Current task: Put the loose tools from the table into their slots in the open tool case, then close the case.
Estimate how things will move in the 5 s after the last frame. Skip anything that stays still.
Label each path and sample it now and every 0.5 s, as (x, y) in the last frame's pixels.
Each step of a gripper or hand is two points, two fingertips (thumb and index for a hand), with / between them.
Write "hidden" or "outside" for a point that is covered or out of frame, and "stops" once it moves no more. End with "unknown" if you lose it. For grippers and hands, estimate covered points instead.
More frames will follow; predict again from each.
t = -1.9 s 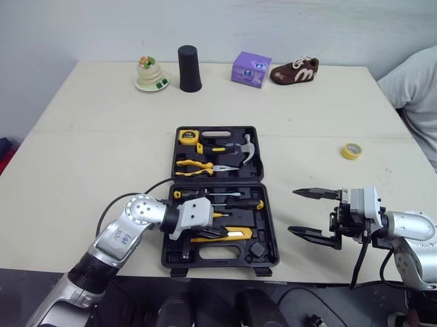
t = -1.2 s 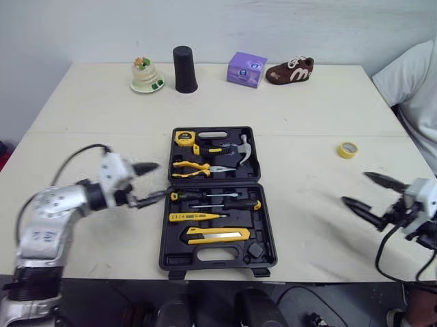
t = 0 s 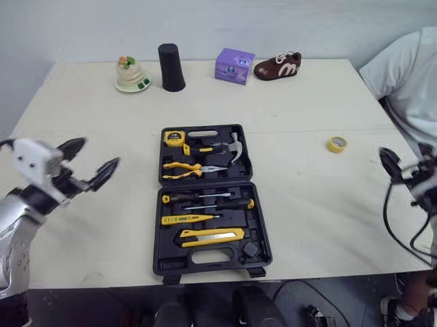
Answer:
yellow tape roll: (337, 144) (337, 142) (332, 140) (329, 139) (326, 139) (325, 139) (324, 140) (322, 141) (319, 145) (311, 160) (301, 178)
black plastic tool case: (210, 202) (209, 202) (206, 202) (205, 202) stops
left gripper: (86, 139)/(119, 158) (190, 118)/(212, 151) (206, 121)/(227, 157) (204, 131)/(224, 166) (202, 139)/(222, 174) (200, 141)/(220, 176) (197, 143)/(217, 179) (195, 146)/(216, 182) (194, 156)/(219, 192) (193, 168)/(215, 204) (192, 180)/(210, 218)
right gripper: (419, 144)/(380, 149) (354, 140)/(334, 161) (348, 133)/(329, 155) (333, 130)/(315, 153) (321, 128)/(303, 151) (319, 132)/(301, 149) (318, 136)/(299, 147) (315, 142)/(302, 147) (314, 149)/(307, 156) (308, 162)/(309, 176) (300, 176)/(309, 197)

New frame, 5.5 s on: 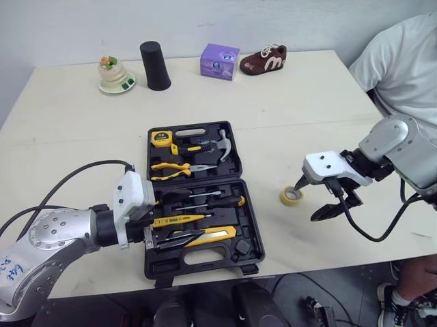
yellow tape roll: (292, 196) (294, 197) (295, 199) (267, 220) (250, 240) (247, 243) (247, 245) stops
left gripper: (192, 193)/(205, 232) (197, 196)/(207, 239) (195, 195)/(205, 238) (186, 212)/(191, 259) (178, 230)/(183, 277) (175, 225)/(184, 270) (168, 230)/(177, 275) (168, 225)/(177, 270) (167, 223)/(176, 268) (121, 197)/(141, 222) (133, 187)/(138, 193)
right gripper: (293, 191)/(310, 219) (292, 193)/(305, 223) (296, 199)/(299, 209) (270, 221)/(273, 228) (254, 240)/(258, 248) (251, 242)/(255, 249) (253, 237)/(272, 258) (245, 242)/(254, 252) (241, 245)/(244, 249) (254, 208)/(255, 212) (259, 182)/(259, 185)
human hand: outside outside outside (389, 112)/(381, 108) outside outside outside outside outside (430, 163)/(423, 174) (431, 168)/(424, 180)

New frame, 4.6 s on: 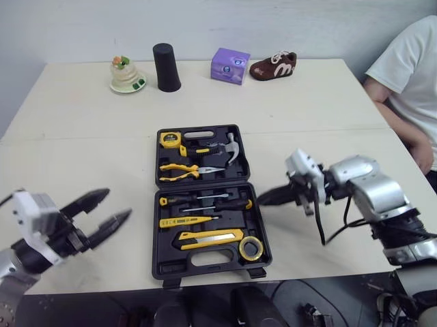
yellow tape roll: (251, 249) (247, 247) (249, 247) (258, 257) (259, 255) (258, 255) (256, 255) (256, 254) (255, 254) (255, 246) (243, 212)
black plastic tool case: (208, 203) (205, 203) (206, 202) (218, 205) (218, 205) (216, 205) (215, 205) (214, 204) (214, 204) (214, 197) (204, 144)
left gripper: (109, 190)/(132, 210) (139, 187)/(140, 189) (154, 190)/(156, 193) (171, 187)/(172, 190) (145, 187)/(158, 196) (166, 166)/(170, 171) (175, 160)/(175, 164) (174, 164)/(174, 167) (174, 168)/(174, 171) (175, 163)/(175, 167) (156, 124)/(158, 128)
right gripper: (257, 199)/(258, 202) (259, 178)/(259, 181) (247, 181)/(248, 185) (262, 187)/(262, 191) (279, 182)/(276, 196) (265, 167)/(264, 173) (257, 162)/(257, 165) (253, 163)/(254, 166) (250, 163)/(251, 167) (251, 158)/(251, 161) (253, 134)/(253, 138)
human hand: (430, 163)/(423, 174) (431, 169)/(425, 181) (434, 165)/(427, 176) outside (436, 167)/(430, 178) (435, 164)/(430, 175) (435, 163)/(429, 174) (434, 163)/(429, 174) (434, 162)/(428, 173) (435, 163)/(429, 175) (424, 150)/(418, 161)

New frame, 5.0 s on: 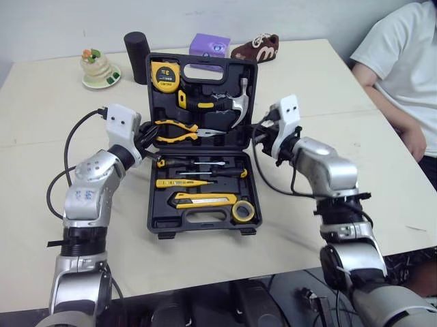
black plastic tool case: (204, 144) (207, 177) (218, 196) (223, 196) (228, 192) (232, 187) (234, 187) (236, 186) (231, 187) (230, 189) (228, 189)
left gripper: (156, 124)/(158, 128) (152, 157)/(155, 160) (106, 192)/(126, 206) (150, 166)/(158, 173) (177, 155)/(179, 158) (193, 158)/(194, 162) (227, 151)/(229, 154) (262, 143)/(264, 146) (281, 172)/(282, 176) (271, 171)/(271, 174) (268, 171)/(268, 175)
right gripper: (253, 134)/(253, 138) (253, 146)/(251, 149) (296, 156)/(283, 180) (282, 210)/(277, 221) (274, 228)/(274, 232) (278, 207)/(278, 210) (286, 203)/(285, 206) (294, 199)/(292, 202) (294, 196)/(293, 199) (284, 189)/(283, 191) (281, 189)/(280, 192)
human hand: (424, 150)/(418, 161) (420, 153)/(414, 164) (429, 163)/(423, 174) (434, 169)/(430, 180) (436, 174)/(435, 184) (436, 174)/(435, 185) outside outside outside outside outside

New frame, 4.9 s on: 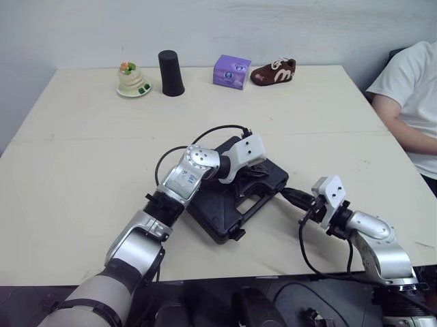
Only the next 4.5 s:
left gripper: (268, 171)/(268, 174) (267, 172)/(267, 175) (268, 176)/(268, 179) (262, 180)/(262, 184) (237, 188)/(237, 196) (231, 221)/(231, 225) (230, 220)/(229, 225) stops
right gripper: (281, 189)/(280, 191) (279, 191)/(278, 193) (280, 189)/(279, 192) (279, 196)/(279, 199) (266, 231)/(266, 235) (242, 245)/(242, 249) (238, 242)/(238, 246) (234, 238)/(234, 242) (236, 236)/(236, 240) (236, 233)/(236, 237)

